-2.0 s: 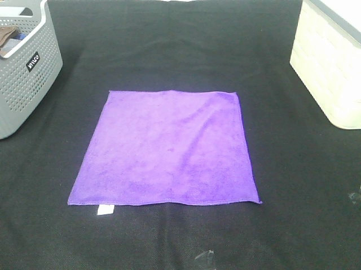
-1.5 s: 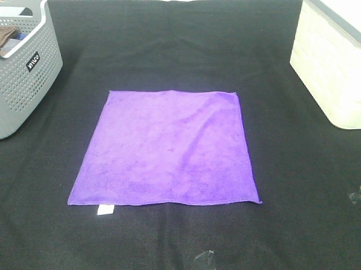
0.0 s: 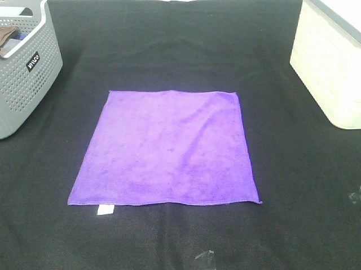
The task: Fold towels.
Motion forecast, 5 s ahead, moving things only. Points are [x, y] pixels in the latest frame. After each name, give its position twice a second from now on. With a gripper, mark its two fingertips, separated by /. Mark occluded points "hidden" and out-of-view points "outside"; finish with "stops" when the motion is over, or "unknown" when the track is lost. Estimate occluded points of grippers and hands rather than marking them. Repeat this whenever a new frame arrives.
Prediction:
left gripper: outside outside outside outside outside outside outside [81, 180]/[35, 191] [81, 180]/[36, 190] [88, 179]/[46, 191] [112, 182]/[70, 192]
right gripper: outside outside outside outside outside [295, 138]/[333, 135] [280, 148]/[318, 155] [265, 159]/[304, 174] [258, 163]/[296, 183] [236, 166]/[275, 182] [214, 169]/[253, 182]

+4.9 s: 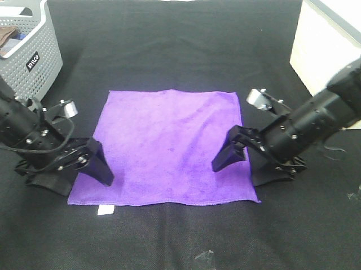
purple towel: [168, 150] [171, 149] [172, 149] [172, 147] [170, 145] [167, 125] [167, 109] [168, 107] [170, 108] stops
left gripper: [110, 182]/[67, 192] [129, 181]/[91, 187] [119, 188]/[104, 189] [108, 190]/[103, 188] [100, 175]/[95, 173] [99, 139]/[94, 137] [105, 100]/[100, 99] [112, 91]/[108, 91] [120, 93]/[115, 93] [124, 99]/[110, 99] [115, 99]/[92, 103]
right gripper: [214, 169]/[254, 182] [211, 174]/[247, 182] [226, 183]/[241, 182] [232, 184]/[238, 181] [231, 171]/[237, 169] [231, 121]/[237, 120] [223, 88]/[228, 87] [222, 86]/[227, 85] [224, 91]/[230, 91] [222, 93]/[240, 94] [221, 81]/[247, 84]

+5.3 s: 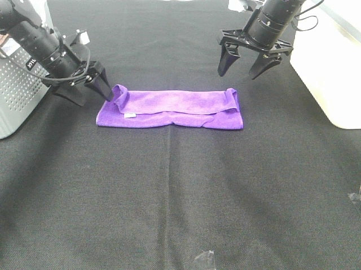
purple towel: [170, 109] [170, 109] [173, 109] [181, 110] [180, 109] [179, 109] [179, 108] [188, 110] stops
left gripper: [110, 99]/[82, 105] [115, 104]/[88, 111] [133, 100]/[110, 111] [153, 107]/[135, 110] [143, 111]/[138, 110] [154, 105]/[149, 104] [173, 99]/[165, 99] [219, 83]/[195, 88] [200, 72]/[172, 77] [138, 52]/[109, 55] [107, 27]/[76, 29]
right gripper: [221, 75]/[252, 78] [220, 75]/[252, 78] [220, 75]/[251, 78] [219, 75]/[250, 78] [222, 67]/[253, 70] [229, 36]/[263, 40] [236, 8]/[271, 12] [232, 1]/[269, 7] outside outside [190, 76]/[209, 85]

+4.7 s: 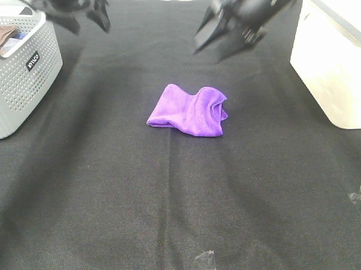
left gripper: [108, 30]/[76, 32] [106, 24]/[75, 26] [106, 24]/[75, 26] [107, 23]/[76, 26] [89, 16]/[55, 15] outside outside outside outside outside outside
right gripper: [195, 51]/[217, 61] [185, 98]/[202, 106] [197, 109]/[217, 114] [198, 84]/[220, 89] [227, 39]/[258, 43] outside outside outside outside outside outside

